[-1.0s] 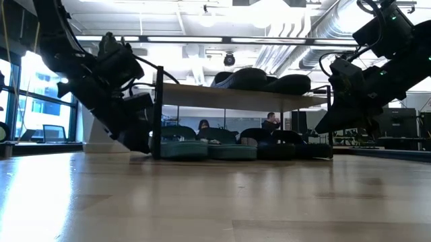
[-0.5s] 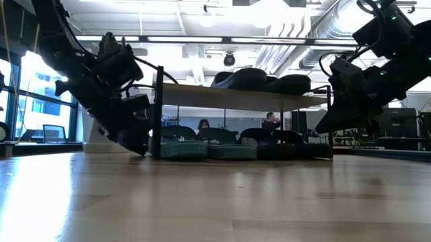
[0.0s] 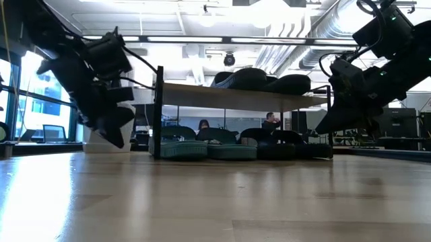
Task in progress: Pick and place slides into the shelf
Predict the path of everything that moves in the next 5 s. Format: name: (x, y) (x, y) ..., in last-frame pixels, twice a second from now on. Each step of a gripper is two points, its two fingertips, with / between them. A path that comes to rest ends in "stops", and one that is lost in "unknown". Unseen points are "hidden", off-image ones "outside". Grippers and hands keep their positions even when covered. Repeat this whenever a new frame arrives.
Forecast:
robot's left gripper: (124, 139)/(124, 139) (123, 112)/(123, 112) (144, 10)/(144, 10) outside outside outside outside (97, 32)/(97, 32) stops
robot's right gripper: (316, 133)/(316, 133) (318, 133)/(318, 133) (314, 76)/(314, 76) outside outside outside (343, 17)/(343, 17) (335, 65)/(335, 65) (333, 74)/(333, 74) stops

